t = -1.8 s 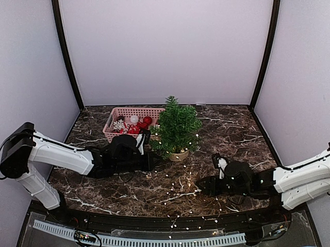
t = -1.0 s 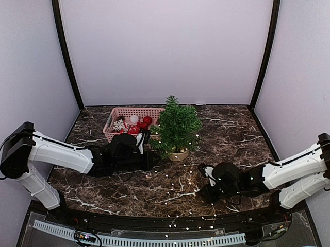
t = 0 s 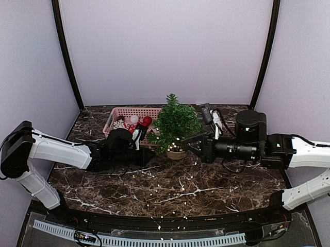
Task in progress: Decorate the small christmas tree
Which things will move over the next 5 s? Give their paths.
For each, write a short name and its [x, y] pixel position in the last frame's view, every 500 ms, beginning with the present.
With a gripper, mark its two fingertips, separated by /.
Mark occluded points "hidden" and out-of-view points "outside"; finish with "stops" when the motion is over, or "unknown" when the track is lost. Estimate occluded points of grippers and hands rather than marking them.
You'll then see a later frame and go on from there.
string of fairy lights: [170, 183] [172, 177] [172, 174] [173, 174] [173, 175] [173, 175] [174, 176] [177, 177] [175, 181] [171, 186] [169, 188]
robot's left gripper: [154, 154]/[154, 154] [152, 151]/[154, 151] [146, 140]/[156, 142] [159, 143]/[168, 145] [170, 144]/[179, 146] [170, 144]/[176, 145] [173, 143]/[173, 143] [167, 148]/[168, 148] [166, 147]/[166, 147] [165, 147]/[166, 147] [164, 144]/[164, 144]
robot's right gripper: [182, 143]/[183, 143] [192, 126]/[192, 126] [197, 126]/[197, 126] [188, 118]/[188, 118] [193, 118]/[193, 118] [196, 122]/[196, 122] [198, 125]/[198, 125] [210, 127]/[211, 127] [202, 140]/[202, 140] [178, 170]/[178, 170] [190, 176]/[190, 176]

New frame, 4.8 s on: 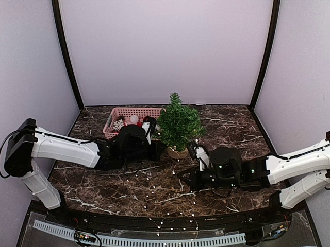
string of fairy lights: [170, 189] [168, 187] [167, 185] [166, 183] [165, 180] [167, 178] [167, 178] [168, 179] [173, 179] [175, 180] [167, 183]
robot's left gripper: [165, 146]/[165, 146] [162, 144]/[163, 144] [162, 145]/[163, 145] [162, 144]/[162, 144] [161, 145]/[161, 145] [157, 146]/[162, 146] [159, 145]/[166, 146] [170, 150]/[179, 151] [171, 151]/[172, 151] [167, 149]/[167, 149] [168, 152]/[169, 152]
robot's right gripper: [178, 175]/[178, 175] [202, 168]/[202, 168] [209, 150]/[209, 150] [192, 150]/[192, 150] [189, 137]/[190, 137] [193, 141]/[193, 141] [190, 139]/[191, 139] [191, 138]/[191, 138] [206, 142]/[206, 143] [213, 148]/[213, 148] [184, 160]/[184, 160]

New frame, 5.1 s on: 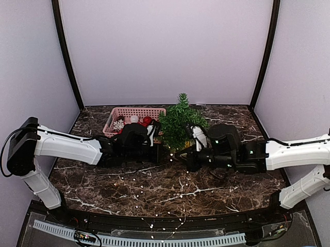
robot's left gripper: [168, 152]/[168, 152] [168, 151]/[169, 151] [168, 151]/[169, 151] [156, 145]/[163, 146] [157, 150]/[164, 152] [164, 151]/[168, 152] [168, 155]/[172, 155] [169, 153]/[172, 153] [169, 152]/[172, 152] [171, 149]/[174, 149] [156, 149]/[164, 149]
robot's right gripper: [176, 154]/[176, 154] [185, 138]/[186, 138] [191, 147]/[191, 147] [189, 148]/[189, 148] [189, 148]/[189, 148] [190, 148]/[190, 148] [189, 143]/[189, 143] [184, 140]/[184, 140] [186, 142]/[186, 142] [189, 141]/[189, 141] [192, 147]/[192, 147]

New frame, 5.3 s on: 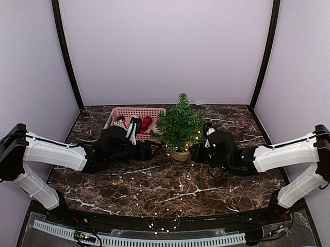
string of fairy lights: [166, 180] [166, 180] [166, 180] [167, 180] [169, 179] [171, 178] stops
robot's left gripper: [150, 146]/[161, 146] [163, 149]/[171, 150] [166, 150]/[171, 150] [169, 149]/[169, 149] [164, 147]/[164, 147] [161, 146]/[162, 146] [159, 145]/[159, 145] [158, 142]/[158, 142] [141, 136]/[153, 138] [147, 154]/[158, 157] [153, 157]/[165, 159]
robot's right gripper: [190, 148]/[190, 148] [191, 147]/[191, 147] [192, 147]/[192, 147] [195, 147]/[195, 147] [202, 145]/[202, 145] [202, 143]/[202, 143] [199, 143]/[199, 143] [197, 140]/[198, 140] [192, 141]/[199, 141] [194, 167]/[206, 166] [178, 186]/[184, 185]

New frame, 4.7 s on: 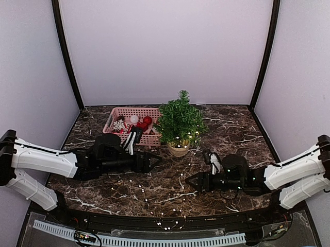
string of fairy lights: [172, 176] [172, 176] [173, 176] [179, 174] [187, 170] [189, 165] [189, 163] [187, 165] [184, 169] [182, 172] [183, 169]
robot's left gripper: [150, 156]/[162, 159] [155, 153]/[168, 154] [159, 150]/[172, 150] [161, 145]/[174, 144] [167, 146]/[174, 145] [166, 144]/[172, 144] [167, 143]/[172, 142] [161, 140]/[163, 140] [159, 138]/[160, 138] [157, 139]/[158, 139] [142, 137]/[152, 138]
robot's right gripper: [186, 180]/[197, 178] [177, 188]/[183, 186] [179, 192]/[182, 191] [193, 180]/[193, 180] [209, 171]/[209, 171] [215, 154]/[215, 154] [216, 153]/[216, 153] [216, 162]/[217, 162] [212, 170]/[212, 170] [211, 176]/[211, 176] [208, 165]/[209, 165]

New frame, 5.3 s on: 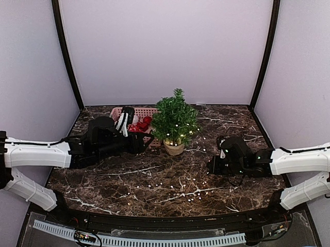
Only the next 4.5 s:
small potted Christmas tree: [175, 122] [177, 122] [178, 123] [179, 123] [181, 125] [180, 124] [176, 121] stops
string of fairy lights: [183, 167] [184, 166] [185, 166] [184, 166] [184, 168] [183, 169] [179, 169] [176, 168] [177, 165] [178, 164]
robot's left gripper: [144, 136]/[154, 137] [175, 137]/[184, 137] [168, 132]/[180, 133] [172, 132]/[179, 133] [171, 130]/[172, 130] [165, 131]/[166, 131] [160, 130]/[161, 130] [158, 130]/[158, 130] [156, 128]/[157, 128] [148, 130]/[158, 131]
robot's right gripper: [208, 164]/[208, 164] [206, 162]/[207, 162] [205, 162]/[205, 162] [204, 163]/[204, 163] [208, 168]/[208, 168] [205, 171]/[205, 171] [194, 171]/[194, 171] [194, 178]/[194, 178] [196, 168]/[196, 168] [199, 163]/[199, 163]

